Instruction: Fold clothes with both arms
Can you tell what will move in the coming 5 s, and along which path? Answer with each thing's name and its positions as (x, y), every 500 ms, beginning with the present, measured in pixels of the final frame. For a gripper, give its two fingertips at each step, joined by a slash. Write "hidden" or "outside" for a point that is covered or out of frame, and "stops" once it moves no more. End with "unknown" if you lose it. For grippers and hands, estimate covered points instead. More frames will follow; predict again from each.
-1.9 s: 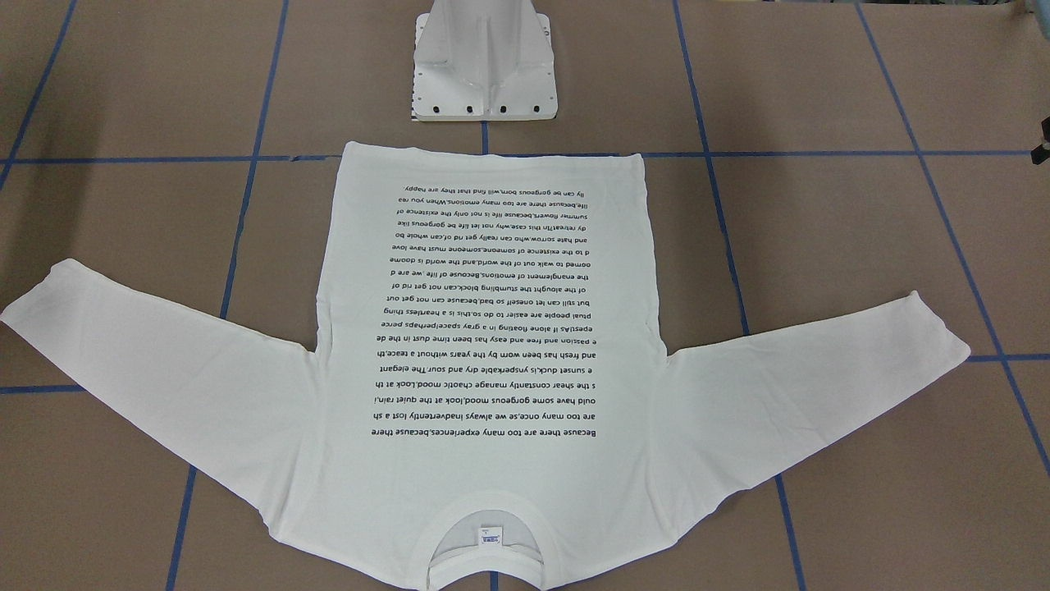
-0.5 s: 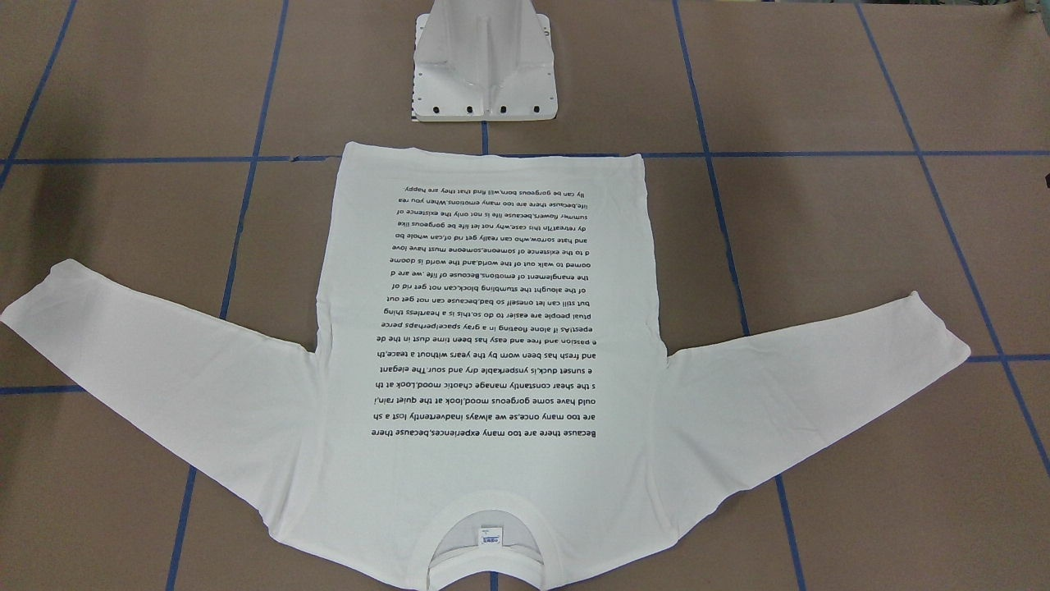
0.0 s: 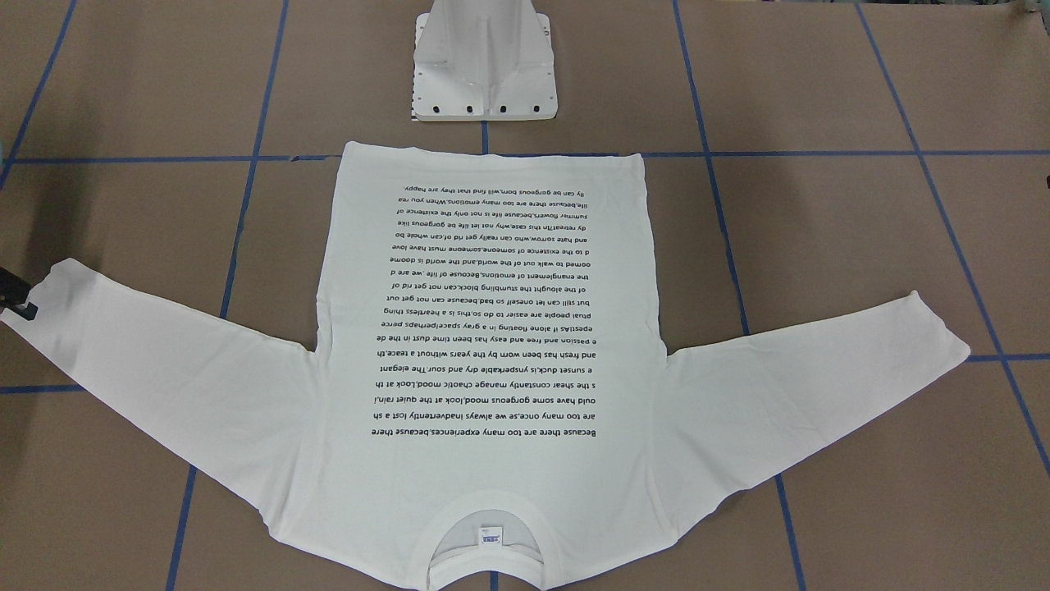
white long-sleeve shirt with black text: (486, 381) (486, 381) (486, 381) (486, 381) (486, 381) (487, 381) (489, 381) (499, 381) (518, 382) (529, 382) (533, 380)
robot's right gripper: (32, 316)/outside (34, 314)/outside (32, 316)/outside (31, 316)/outside (23, 318)/(9, 319) (15, 316)/(13, 316) (23, 284)/(22, 284) (121, 280)/(119, 280) (315, 303)/(313, 303) (524, 357)/(522, 357) (604, 356)/(602, 356)

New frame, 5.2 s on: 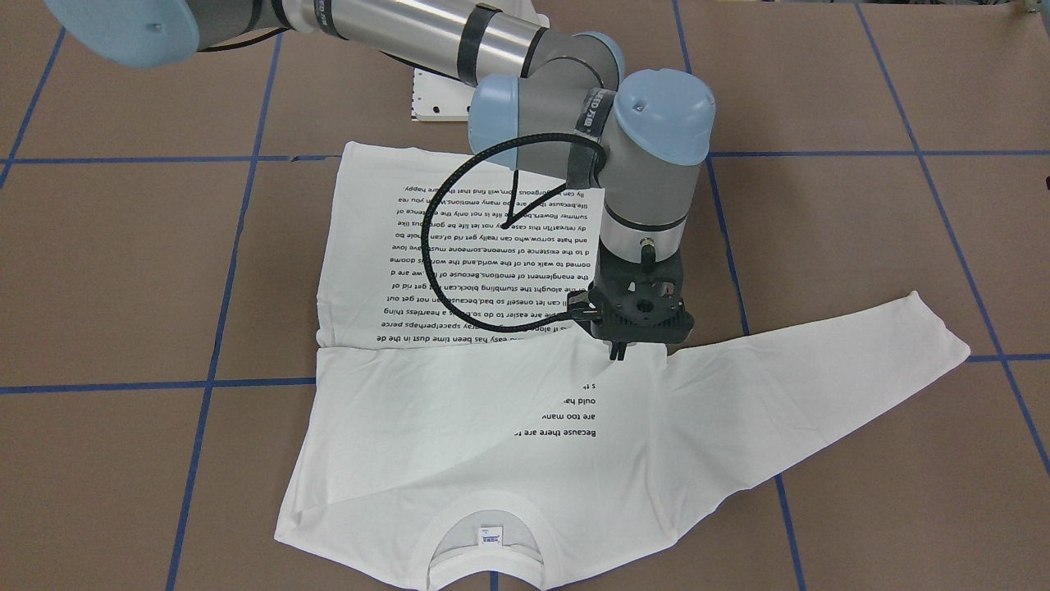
robot's left gripper: outside outside outside outside outside outside/(998, 276) (1029, 296)/(969, 280) (971, 296)/(917, 279) (944, 300)/(891, 282) (925, 302)/(887, 289) (912, 300)/(888, 292)
robot's right gripper: (616, 355)/(614, 354) (646, 356)/(610, 354) (672, 340)/(598, 340) (652, 346)/(578, 350) (560, 374)/(488, 386) (388, 383)/(309, 405) (196, 380)/(111, 411) (77, 354)/outside (65, 345)/outside stops

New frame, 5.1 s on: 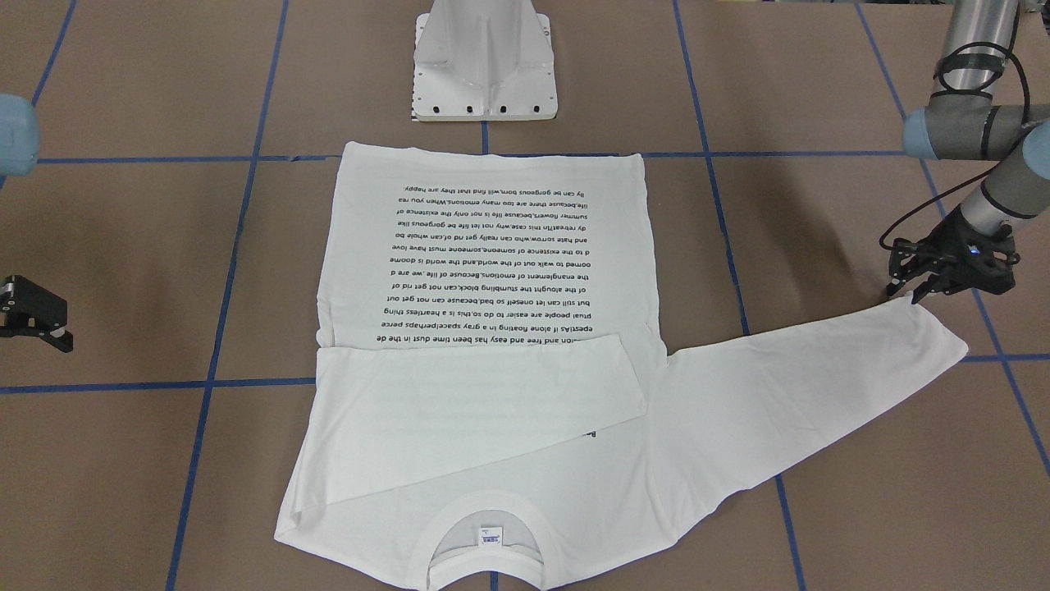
white long-sleeve shirt with black text: (535, 379) (534, 380) (533, 381) (522, 379) (507, 377) (493, 375) (488, 373) stops
robot's left gripper: (911, 300)/(890, 292) (902, 297)/(901, 296) (915, 319)/(913, 318) (891, 355)/(889, 354) (713, 343)/(711, 343) (530, 316)/(529, 316) (440, 314)/(439, 313) (403, 283)/(402, 282) (416, 282)/(378, 266) (526, 300)/(467, 278) (688, 325)/(625, 295)
robot's right gripper: (68, 346)/outside (70, 344)/outside (70, 343)/outside (69, 342)/outside (68, 343)/outside (67, 343)/outside (66, 343)/outside (65, 342)/outside (83, 344)/outside (216, 344)/(139, 363) (380, 345)/(311, 351)

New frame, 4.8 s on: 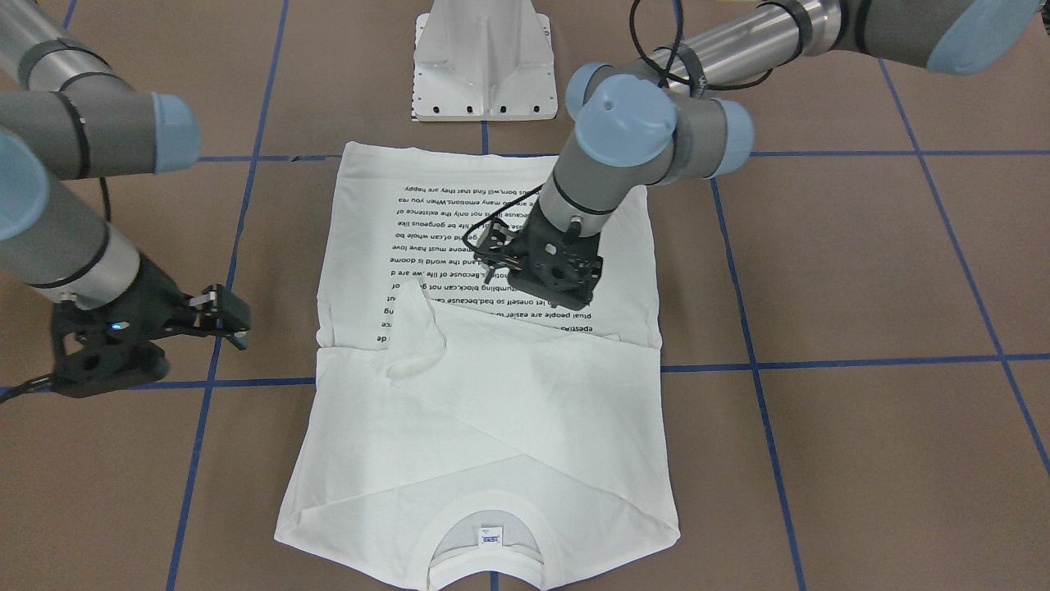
robot's left gripper: (620, 313)/(558, 288) (728, 325)/(665, 292) stops
robot's right gripper: (312, 341)/(239, 353) (435, 347)/(371, 350) (459, 344)/(399, 344) (448, 342)/(390, 340) (423, 339)/(365, 338) (347, 323)/(284, 326) (370, 322)/(307, 326) (447, 358)/(396, 359) (462, 347)/(429, 346) (454, 347)/(423, 347) (439, 351)/(425, 350)

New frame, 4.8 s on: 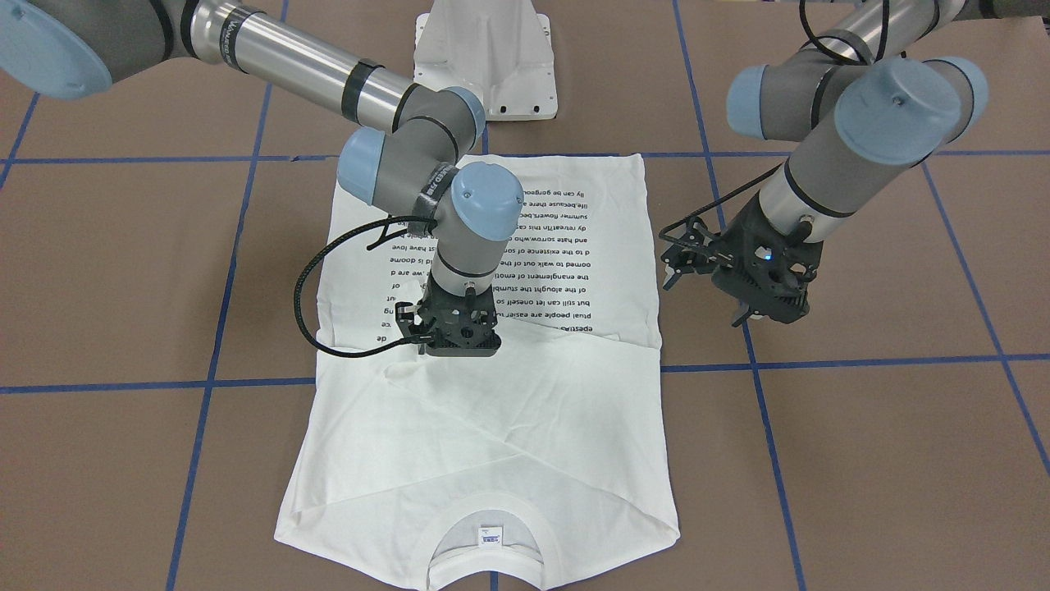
robot's left gripper: (732, 320)/(670, 287) (731, 319)/(669, 285) (730, 318)/(668, 284) (731, 318)/(669, 285) (730, 316)/(667, 284) (702, 271)/(642, 247) (664, 208)/(610, 190) (648, 181)/(599, 168) (650, 170)/(604, 160) (648, 170)/(606, 162) (641, 171)/(610, 164)
robot's right gripper: (448, 350)/(420, 350) (429, 349)/(428, 349) (389, 334)/(388, 334) (346, 325)/(341, 325) (375, 323)/(325, 327) (366, 254)/(302, 260) (370, 177)/(312, 180) (353, 160)/(300, 165) stops

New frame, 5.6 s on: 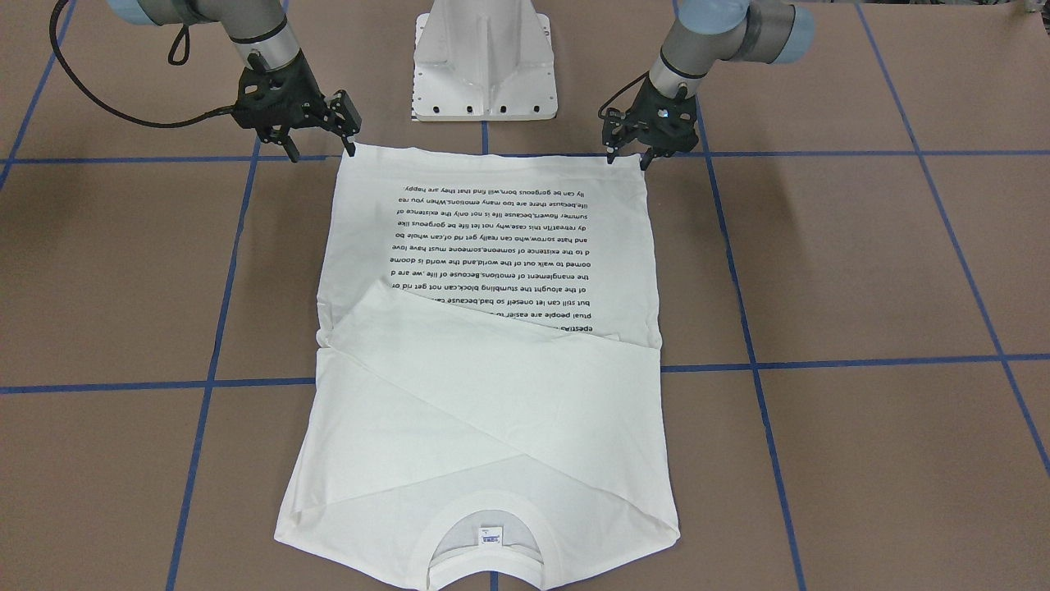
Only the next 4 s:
robot's left gripper: (641, 169)/(610, 162) (641, 166)/(615, 161) (626, 161)/(624, 161) (614, 141)/(613, 141) (610, 135)/(608, 135) stops
robot's right gripper: (351, 156)/(299, 161) (351, 155)/(300, 161) (353, 153)/(302, 159) (363, 147)/(314, 150) (364, 148)/(325, 144) (359, 153)/(325, 144) (359, 155)/(330, 147) (357, 153)/(347, 150) (356, 145)/(356, 145)

